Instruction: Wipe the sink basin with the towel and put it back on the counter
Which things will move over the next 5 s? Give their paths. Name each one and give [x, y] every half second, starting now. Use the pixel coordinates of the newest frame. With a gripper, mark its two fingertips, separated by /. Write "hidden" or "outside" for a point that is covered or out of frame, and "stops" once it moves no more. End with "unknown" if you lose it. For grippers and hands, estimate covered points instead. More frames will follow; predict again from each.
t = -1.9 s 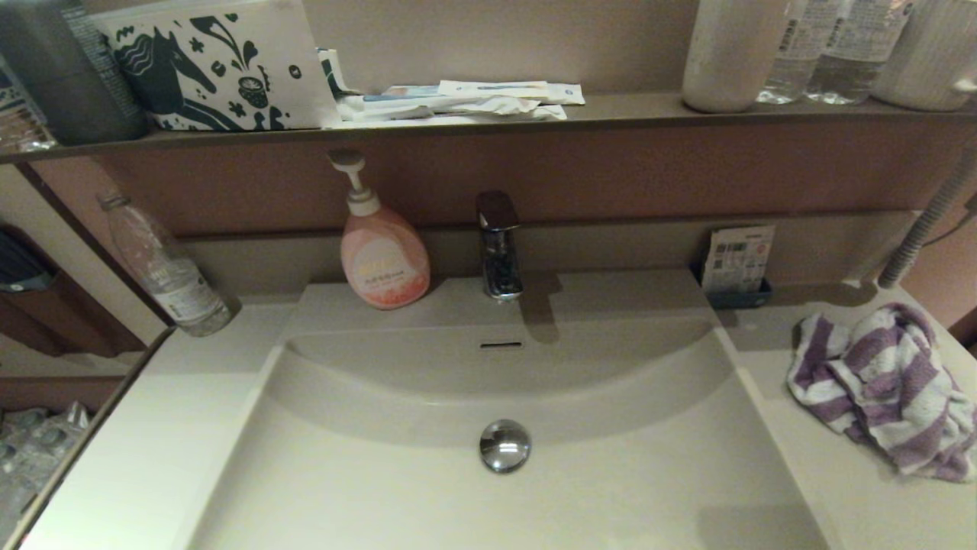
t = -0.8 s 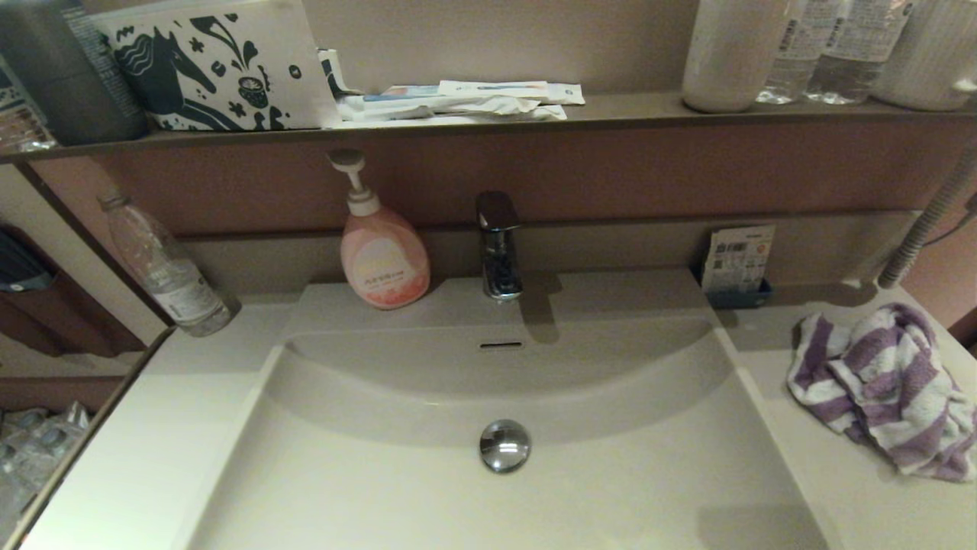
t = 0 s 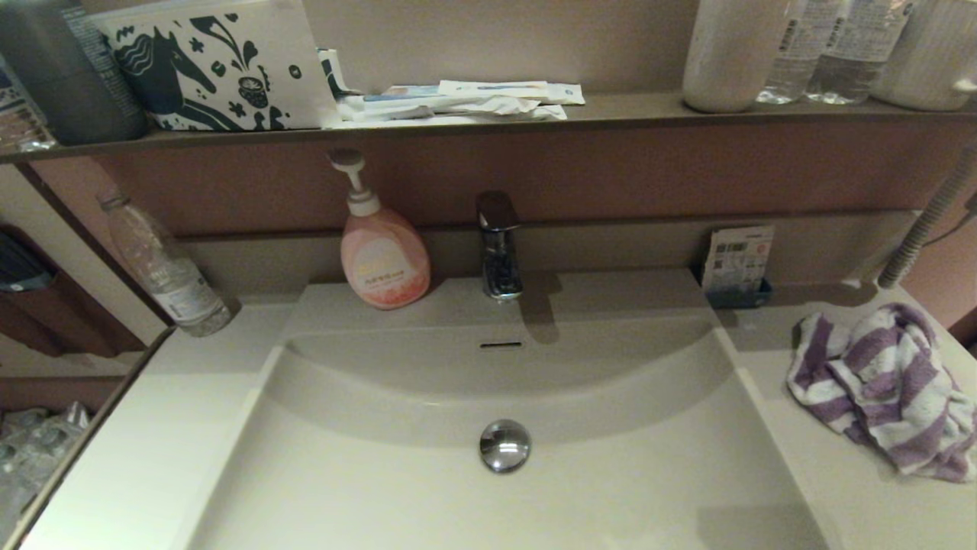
robot's left gripper: outside outside [27, 430]/[29, 430] [189, 342]/[190, 343] [346, 309]/[348, 309] [467, 267]/[469, 268] [519, 247]/[520, 247] [532, 241]/[533, 241] [520, 223]/[521, 224] [512, 199]/[513, 199] [506, 201]/[507, 201]

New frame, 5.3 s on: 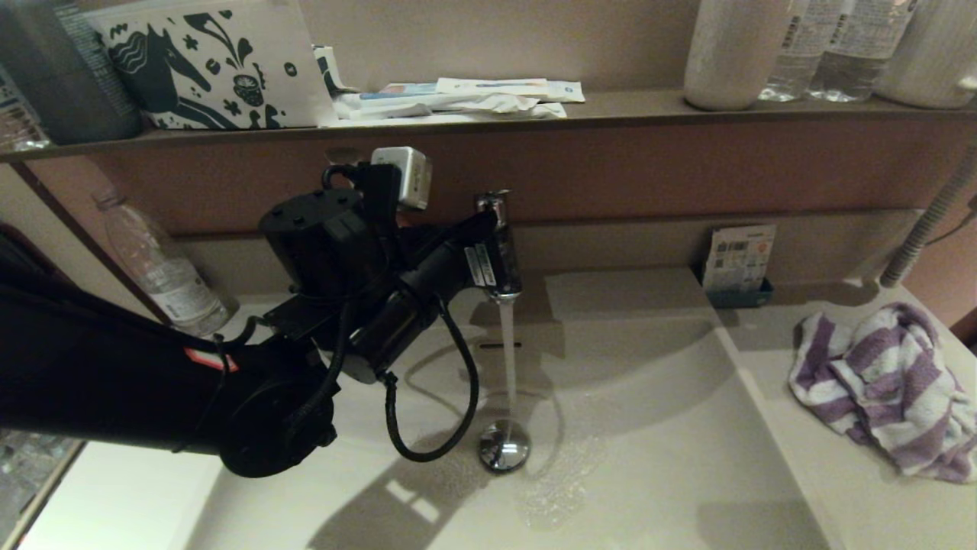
robot's left gripper: [499, 214]/[501, 214] [478, 194]/[479, 194] [470, 160]/[472, 160] [497, 181]/[498, 181] [508, 215]/[509, 215] [501, 196]/[503, 196] [510, 215]/[511, 215] [363, 223]/[365, 223] [67, 221]/[70, 221] outside outside

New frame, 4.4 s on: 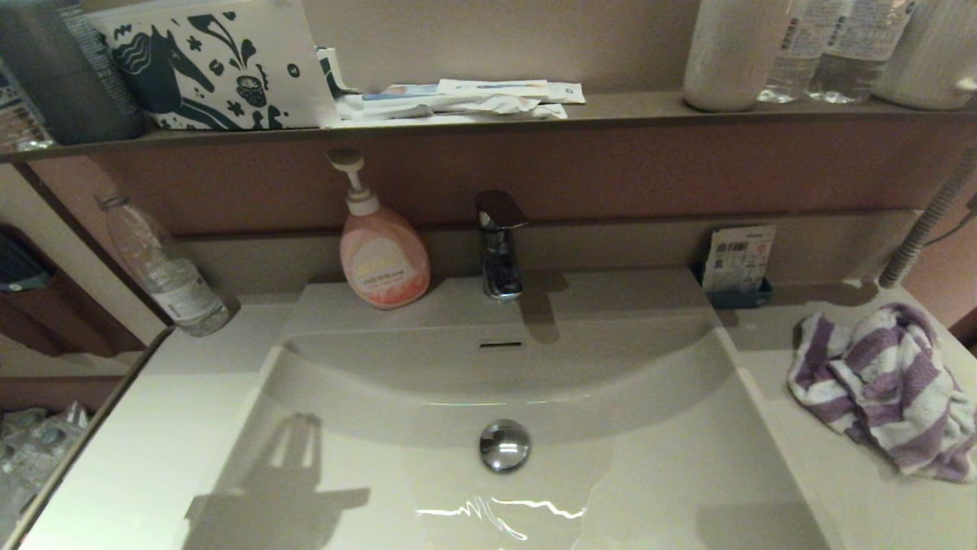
robot's right gripper: outside outside outside outside outside outside outside outside outside [965, 380]/outside [890, 373]/[966, 377]

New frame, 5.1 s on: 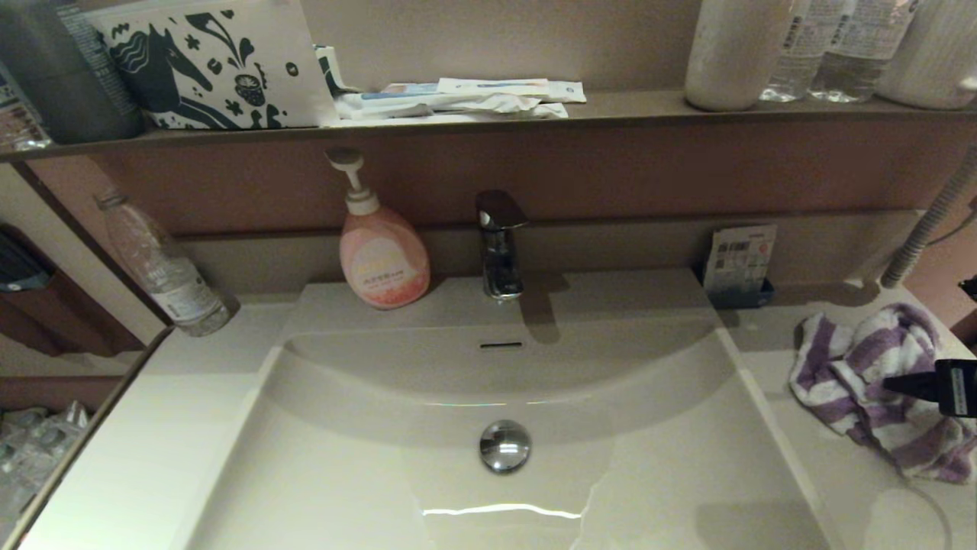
purple and white striped towel: [888, 388] [887, 391] [886, 394] [880, 379] [872, 351] [803, 356] [666, 397] [532, 432] [466, 449] [452, 468] [461, 454]
robot's right gripper: [882, 377]/[960, 382] [860, 392]/[943, 399] [878, 395]/[901, 397] [919, 387]/[924, 388] [905, 322]/[909, 324] [743, 310]/[747, 312] [634, 374]/[639, 374] [486, 421]/[492, 419] [357, 372]/[363, 371] [392, 414]/[396, 412] [454, 408]/[457, 406]

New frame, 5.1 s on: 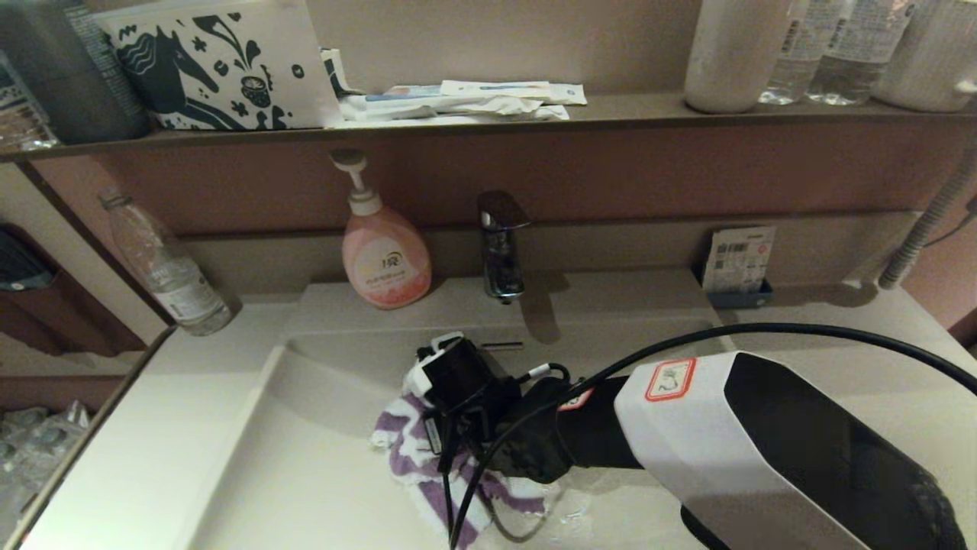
purple and white striped towel: [463, 452] [487, 451] [511, 450] [510, 456] [479, 459] [449, 446] [436, 427] [503, 411] [572, 397] [599, 432] [557, 466]
robot's right gripper: [463, 409]/[466, 408] [537, 414]/[540, 413] [610, 432]/[613, 431] [584, 504]/[588, 503] [490, 520]/[494, 518] [399, 489]/[403, 488] [423, 440]/[427, 440] [487, 416]/[491, 416] [570, 426]/[573, 425] [609, 495]/[612, 494] outside

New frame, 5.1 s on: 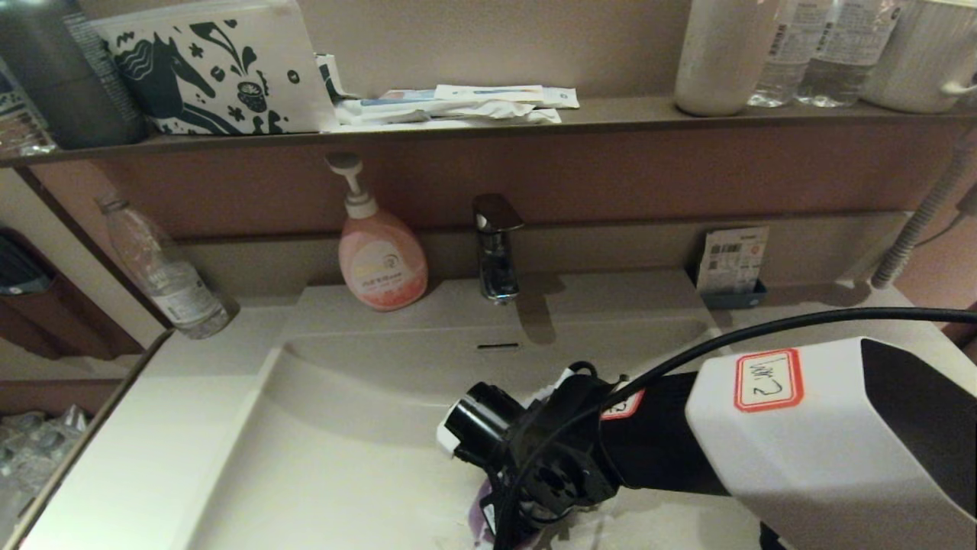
purple and white striped towel: [534, 472] [478, 459] [449, 420] [455, 394] [495, 391] [576, 384] [649, 357] [679, 311] [605, 302] [630, 302] [655, 302]
robot's right gripper: [527, 548]/[531, 546] [457, 488]/[461, 487] [397, 397]/[401, 395] [412, 376]/[416, 374] [469, 371]/[473, 370] [559, 362]/[563, 361] [632, 334]/[636, 334] [652, 278]/[656, 278] [572, 280]/[575, 280] [562, 287]/[566, 286] [645, 289]/[648, 289]

